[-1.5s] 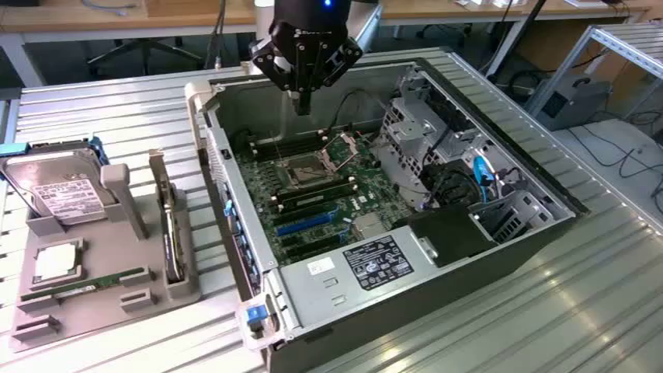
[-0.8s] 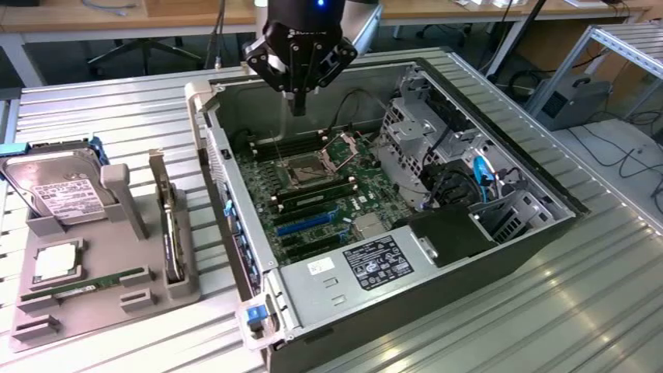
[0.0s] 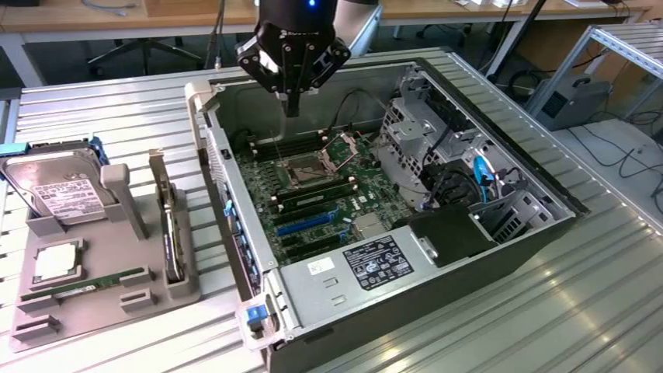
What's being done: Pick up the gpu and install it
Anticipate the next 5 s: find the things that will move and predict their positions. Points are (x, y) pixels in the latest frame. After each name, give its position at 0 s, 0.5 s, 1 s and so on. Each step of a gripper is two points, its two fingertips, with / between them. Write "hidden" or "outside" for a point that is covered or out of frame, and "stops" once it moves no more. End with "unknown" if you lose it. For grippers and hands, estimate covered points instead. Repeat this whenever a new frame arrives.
gripper: (291, 112)/(290, 112) (289, 112)/(289, 112) (288, 113)/(288, 113) (287, 113)/(286, 113) (285, 113)/(284, 113) (284, 113)/(283, 113) (283, 113)/(282, 113) (282, 113)/(282, 114) (281, 114)/(280, 114) stops

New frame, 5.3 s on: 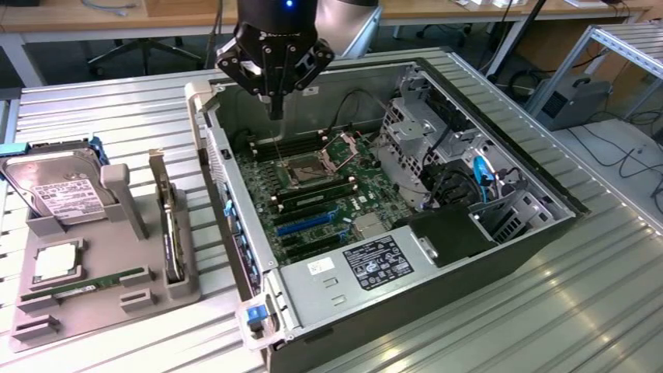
gripper: (275, 115)/(275, 115) (273, 115)/(273, 115) (272, 115)/(271, 115) (271, 115)/(270, 115) (269, 116)/(268, 116) (266, 116)/(266, 116) (264, 116)/(264, 116) (261, 117)/(260, 117) (257, 118)/(257, 118) (254, 118)/(254, 118) (251, 119)/(250, 119)

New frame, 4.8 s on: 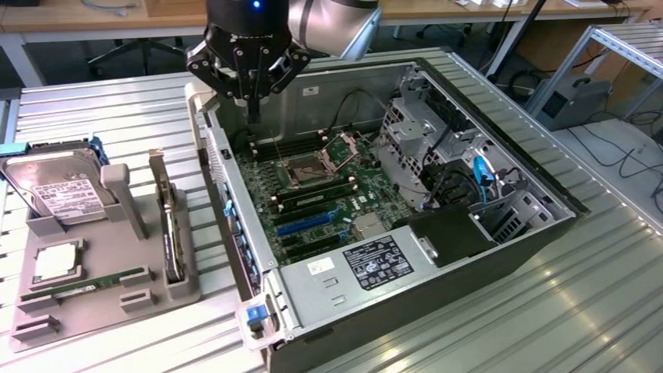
gripper: (252, 118)/(252, 118) (248, 119)/(248, 119) (244, 120)/(244, 120) (240, 120)/(239, 120) (235, 121)/(235, 121) (231, 122)/(231, 122) (227, 123)/(226, 123) (223, 123)/(222, 123) (218, 124)/(217, 124) (213, 125)/(213, 125) (209, 125)/(209, 125)

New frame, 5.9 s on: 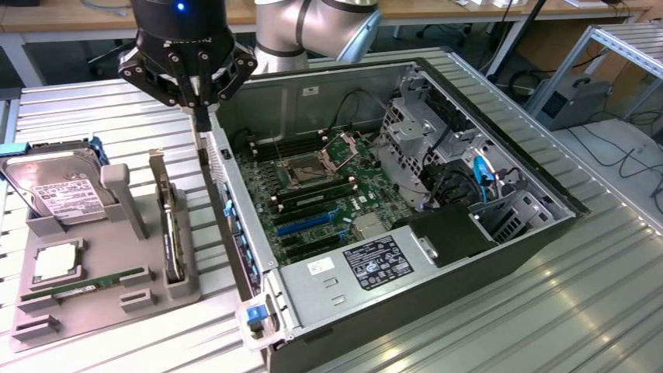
gripper: (203, 126)/(203, 126) (199, 127)/(199, 127) (194, 128)/(194, 128) (190, 128)/(189, 129) (185, 129)/(185, 129) (181, 130)/(181, 130) (177, 131)/(177, 131) (172, 131)/(172, 131) (168, 132)/(167, 132) (162, 133)/(162, 133) (156, 134)/(156, 134)

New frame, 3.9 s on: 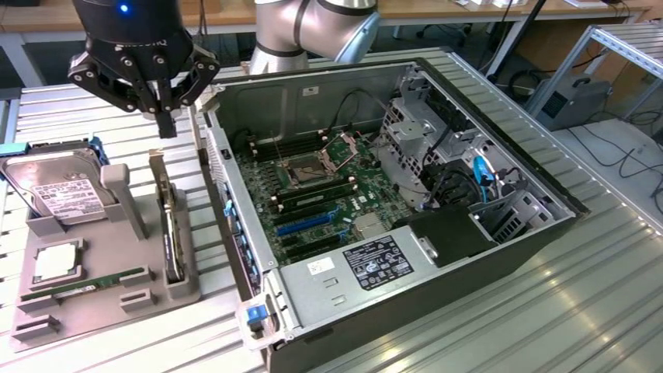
gripper: (168, 132)/(168, 132) (163, 133)/(163, 133) (157, 134)/(157, 134) (152, 135)/(151, 135) (148, 138)/(148, 138) (149, 144)/(148, 144) (150, 150)/(149, 150) (151, 155)/(150, 155) (151, 160)/(151, 160) (152, 164)/(152, 165) (153, 169)/(153, 169)

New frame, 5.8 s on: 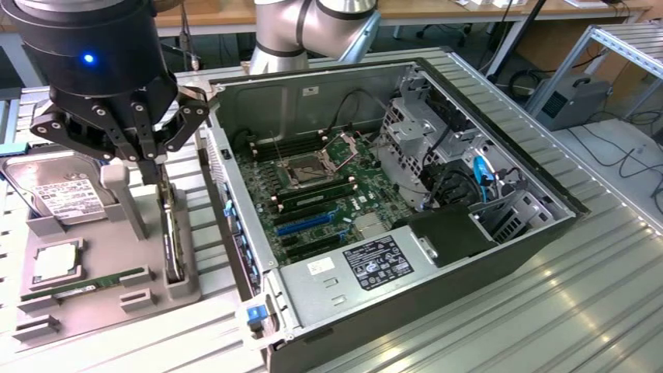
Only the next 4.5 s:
gripper: (155, 178)/(154, 178) (155, 180)/(154, 180) (155, 180)/(154, 180) (155, 180)/(154, 180) (155, 180)/(154, 180) (169, 177)/(140, 182) (172, 176)/(136, 182) stops

